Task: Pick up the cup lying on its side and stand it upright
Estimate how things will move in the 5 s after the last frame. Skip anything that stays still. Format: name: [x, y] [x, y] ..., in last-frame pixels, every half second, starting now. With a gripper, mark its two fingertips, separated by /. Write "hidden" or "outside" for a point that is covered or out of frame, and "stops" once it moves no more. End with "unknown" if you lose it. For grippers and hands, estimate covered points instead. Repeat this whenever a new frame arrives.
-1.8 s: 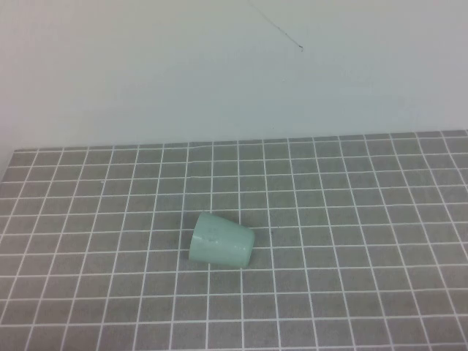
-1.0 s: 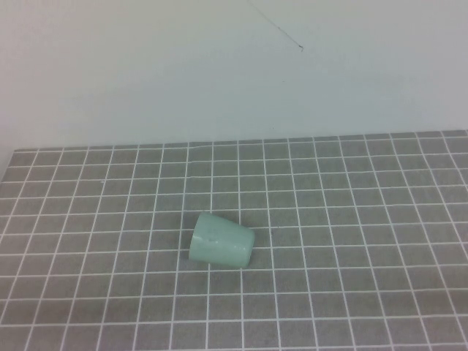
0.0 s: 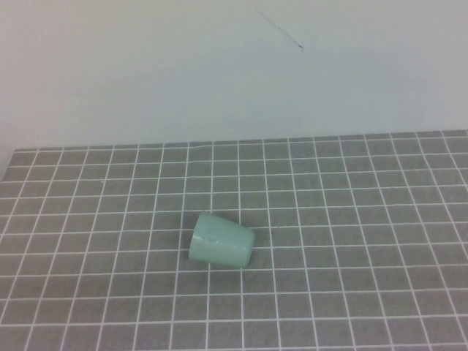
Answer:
green cup: [222, 241] [222, 241] [222, 241] [222, 241] [222, 241] [222, 241] [222, 241] [222, 241] [210, 238] [222, 226] [281, 197]
robot's left gripper: outside outside [23, 218]/[24, 218] [66, 171]/[82, 168] [125, 174]/[150, 166] [184, 178]/[211, 177] [184, 183]/[209, 181] [191, 210]/[216, 205] [205, 212]/[205, 212] [211, 208]/[211, 208] [236, 197]/[236, 197]

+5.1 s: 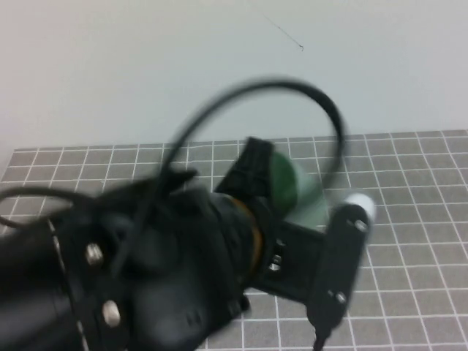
green cup: [292, 192] [327, 192] [334, 203] [331, 200] [328, 199] [327, 196] [329, 187] [373, 165] [405, 191] [352, 222] [302, 223]
robot's left gripper: [255, 184]/[255, 184] [296, 186]/[296, 186] [305, 195]/[305, 196] [304, 196]/[304, 196] [305, 197]/[305, 197] [307, 197]/[307, 197] [315, 170]/[304, 230] [297, 172]/[295, 232] [206, 115]/[207, 116] [45, 106]/[46, 106] [29, 101]/[29, 101]
robot's right gripper: outside [451, 132]/outside [407, 166]/[432, 152] [341, 169]/[368, 156] [335, 160]/[356, 150] [341, 152]/[341, 152] [349, 141]/[349, 141] [410, 107]/[411, 107] [433, 161]/[434, 161] [368, 185]/[369, 185] [323, 182]/[323, 182]

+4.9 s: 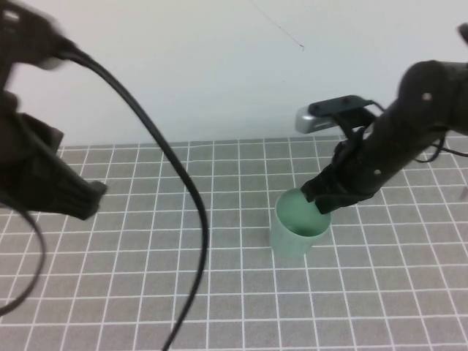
green cup: [301, 223] [306, 225] [312, 229] [317, 233] stops
robot's left gripper: [33, 104]/[34, 104] [25, 108]/[25, 109] [33, 117]/[33, 117] [37, 127]/[37, 127] [102, 183]/[102, 183] [170, 243]/[170, 243] [189, 281]/[189, 281] [188, 282]/[189, 282] [171, 266]/[171, 266] outside outside
robot's right gripper: [322, 183]/[322, 183] [324, 178]/[324, 177] [337, 195]/[337, 195] [325, 191]/[350, 179] [369, 129]/[381, 123] outside outside outside stops

